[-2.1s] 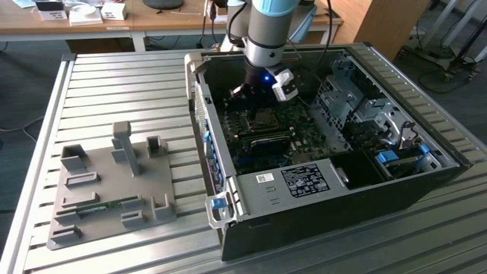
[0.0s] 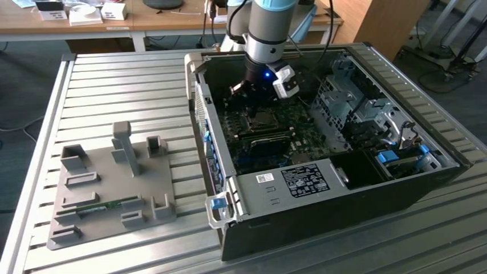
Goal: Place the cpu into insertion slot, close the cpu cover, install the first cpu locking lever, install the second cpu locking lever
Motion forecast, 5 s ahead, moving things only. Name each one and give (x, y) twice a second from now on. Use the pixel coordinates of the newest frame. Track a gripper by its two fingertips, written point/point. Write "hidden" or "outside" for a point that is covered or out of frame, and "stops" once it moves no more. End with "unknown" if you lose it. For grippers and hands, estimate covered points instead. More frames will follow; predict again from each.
gripper: (252, 116)/(252, 116) (253, 116)/(252, 116) (255, 115)/(254, 115) (259, 115)/(258, 115) (261, 114)/(261, 114) stops

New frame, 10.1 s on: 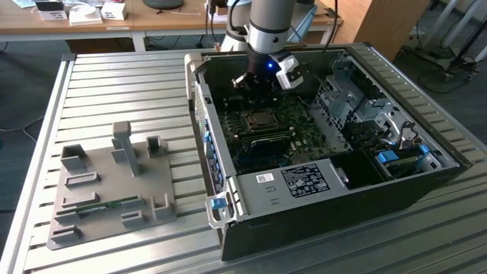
gripper: (256, 110)/(256, 110) (255, 110)/(255, 110) (255, 109)/(255, 109) (255, 108)/(255, 108) (255, 107)/(255, 108) (254, 108)/(254, 108) (250, 108)/(249, 108) (246, 109)/(245, 109) stops

